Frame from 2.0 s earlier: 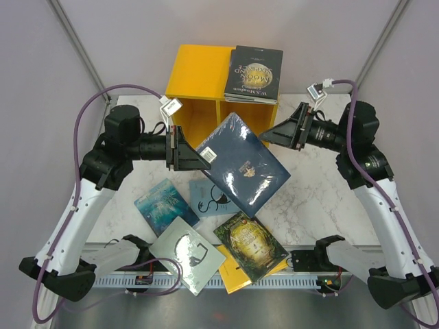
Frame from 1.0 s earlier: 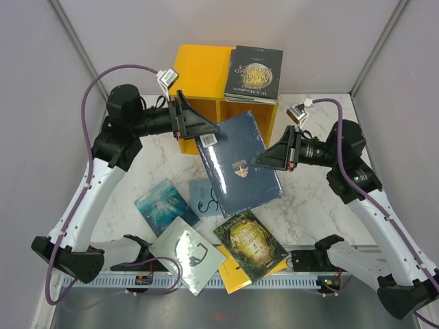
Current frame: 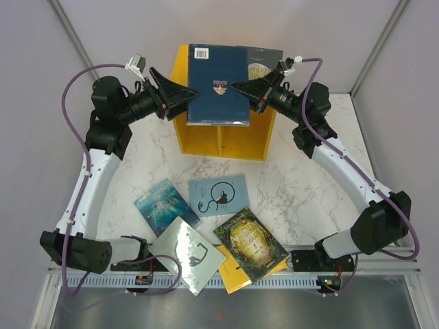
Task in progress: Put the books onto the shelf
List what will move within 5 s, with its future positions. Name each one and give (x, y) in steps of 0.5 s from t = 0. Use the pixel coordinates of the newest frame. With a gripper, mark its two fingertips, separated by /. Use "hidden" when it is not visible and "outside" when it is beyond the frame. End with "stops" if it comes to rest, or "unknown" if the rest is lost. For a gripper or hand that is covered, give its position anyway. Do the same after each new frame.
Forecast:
navy blue book: (218, 85) (213, 66) (190, 56) (188, 64) (190, 69) stops
robot's left gripper: (194, 103)/(198, 92) (210, 80)/(211, 78) (186, 59)/(187, 56) (187, 75)/(188, 72) (182, 79)/(188, 67) (158, 75)/(174, 62) (124, 98)/(145, 82) (148, 164)/(168, 151) (193, 210)/(210, 205) (209, 220)/(224, 215) (221, 229)/(235, 227)
robot's right gripper: (232, 85)/(231, 88) (227, 68)/(226, 71) (268, 46)/(265, 58) (274, 57)/(272, 67) (273, 70)/(272, 81) (274, 71)/(273, 82) (279, 68)/(280, 76) (243, 115)/(254, 115) (245, 176)/(259, 174) (249, 213)/(263, 212) (256, 227)/(270, 227)

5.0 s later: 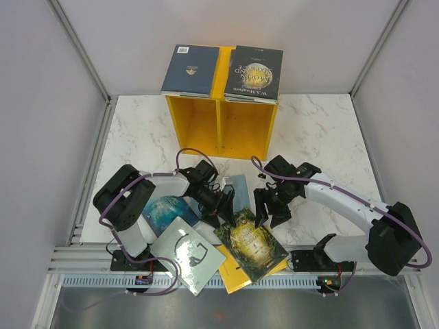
green and gold Alice book: (251, 245) (254, 246) (258, 247) (243, 226) (231, 214) (227, 212) (225, 205) (223, 183) (217, 157) (208, 122) (198, 75)
robot's left gripper: (221, 229)/(235, 227) (232, 234)/(236, 233) (234, 231)/(235, 231) (220, 210)/(221, 211) (211, 205)/(212, 205) (214, 196)/(214, 196) (215, 173)/(216, 173) (205, 151)/(214, 154) (191, 155)/(204, 157) (199, 157)/(199, 157) (189, 115)/(190, 114)
robot's right gripper: (256, 227)/(270, 227) (257, 227)/(271, 227) (242, 196)/(258, 195) (244, 189)/(260, 187) (238, 194)/(251, 193) (233, 200)/(241, 199) (232, 205)/(234, 204) (231, 190)/(232, 190) (225, 164)/(226, 164) (220, 145)/(220, 146) (219, 120)/(222, 124)

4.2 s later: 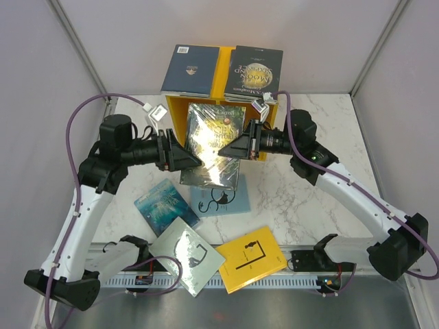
green and gold Alice book: (213, 147) (203, 100) (194, 53) (190, 45) (189, 57) (186, 61) (183, 62) (180, 63) (180, 63) (182, 63) (186, 63)
robot's left gripper: (193, 160)/(201, 162) (198, 150)/(198, 150) (182, 77)/(183, 76) (178, 56)/(178, 54) (178, 69)/(178, 68) (174, 76)/(175, 75) (167, 75)/(175, 64) (143, 73)/(159, 61) (135, 69)/(152, 57) (142, 79)/(159, 67) (147, 75)/(164, 65)
robot's right gripper: (220, 152)/(220, 152) (219, 138)/(220, 139) (237, 102)/(239, 106) (241, 96)/(243, 102) (247, 93)/(249, 99) (246, 96)/(249, 102) (246, 98)/(249, 105) stops

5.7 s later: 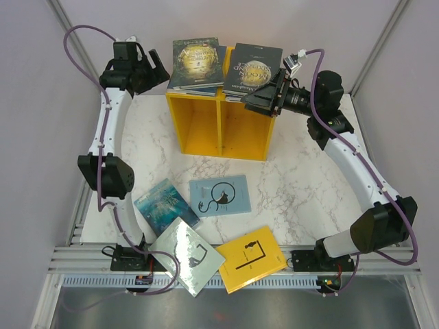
pale green book with letter G: (187, 256) (187, 256) (187, 256) (187, 256) (186, 257) (194, 248) (214, 222) (216, 203) (204, 190) (195, 185) (186, 173)
robot's left gripper: (152, 87)/(170, 77) (138, 116)/(160, 105) (149, 172)/(169, 159) (154, 187)/(172, 173) (153, 194)/(171, 180) (152, 193)/(170, 179) (171, 182)/(184, 179) (177, 185)/(185, 182) (182, 182)/(186, 177) (185, 179)/(185, 179) (182, 167)/(183, 166)
robot's right gripper: (243, 99)/(246, 105) (223, 128)/(235, 126) (220, 216)/(234, 209) (205, 240)/(216, 234) (192, 250)/(198, 247) (198, 248)/(199, 247) (222, 228)/(224, 226) (226, 202)/(229, 201) (212, 189)/(214, 188) (203, 183)/(204, 183) (208, 170)/(221, 167)

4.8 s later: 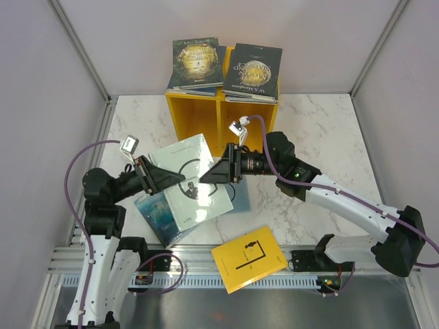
pale green book with letter G: (191, 182) (180, 162) (185, 154) (186, 144) (192, 136) (198, 129) (198, 124) stops
robot's left gripper: (184, 175)/(184, 175) (173, 157)/(175, 156) (181, 151)/(184, 150) (185, 142)/(189, 141) (189, 134)/(193, 132) (196, 126)/(199, 124) (197, 119)/(203, 115) (191, 134)/(208, 124) (144, 168)/(159, 151) (146, 214)/(161, 195) (147, 225)/(166, 208)
robot's right gripper: (201, 178)/(206, 177) (230, 173)/(244, 168) (239, 184)/(256, 182) (242, 187)/(259, 186) (242, 189)/(259, 189) (234, 195)/(253, 196) (233, 179)/(251, 182) (229, 166)/(244, 170) (205, 185)/(219, 183) (182, 191)/(198, 189) (187, 193)/(204, 189)

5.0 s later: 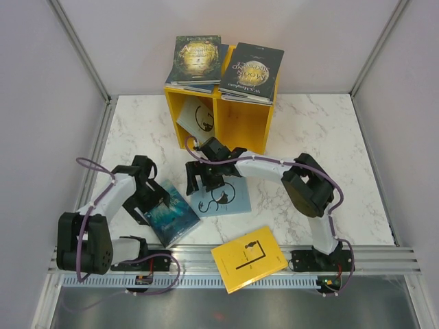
teal ocean book: (167, 213) (174, 210) (177, 207) (177, 207) (198, 198) (199, 197) (202, 193) (207, 196) (212, 195) (210, 189) (206, 182)
light blue cat book: (220, 196) (222, 194) (223, 194) (223, 194) (228, 189) stops
robot's left gripper: (149, 225)/(167, 209) (159, 219)/(179, 206) (157, 214)/(175, 199) (159, 215)/(178, 201) (180, 200)/(199, 188) (171, 204)/(188, 189) (185, 207)/(198, 191) (185, 207)/(198, 193) (185, 196)/(197, 185) (192, 187)/(198, 180) (198, 180)/(198, 178)
robot's right gripper: (189, 193)/(207, 190) (191, 196)/(209, 194) (186, 192)/(202, 192) (192, 194)/(206, 195) (201, 189)/(216, 192) (202, 185)/(216, 188) (203, 186)/(212, 189) (207, 193)/(210, 194) (216, 196)/(220, 198) (211, 181)/(212, 183) (210, 181)/(211, 182)

